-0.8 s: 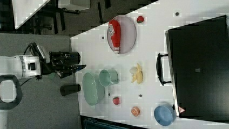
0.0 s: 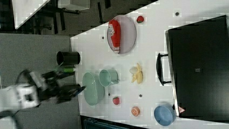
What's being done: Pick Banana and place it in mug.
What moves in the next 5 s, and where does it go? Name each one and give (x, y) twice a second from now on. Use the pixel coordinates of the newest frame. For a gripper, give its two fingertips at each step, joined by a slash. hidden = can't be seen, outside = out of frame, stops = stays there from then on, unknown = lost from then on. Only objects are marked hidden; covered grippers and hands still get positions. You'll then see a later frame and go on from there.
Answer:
yellow peeled toy banana: (137, 74) (137, 74) (137, 75) (137, 76) (136, 75) (124, 74) (90, 79) (74, 84) (85, 85) (99, 83) (105, 78)
black robot gripper: (85, 87)/(74, 73) (123, 85)/(113, 76) (136, 82)/(128, 76) (140, 80)/(134, 76) (141, 76)/(138, 74) (129, 76)/(126, 74) (95, 81)/(92, 79) (80, 85)/(77, 83) (91, 87)/(86, 83) (105, 87)/(97, 80) (96, 88)/(89, 79)

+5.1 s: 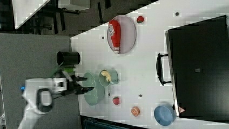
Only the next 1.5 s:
black robot gripper: (94, 88)/(87, 79) (90, 90)/(83, 77) (87, 91)/(80, 76) (84, 92)/(77, 75)

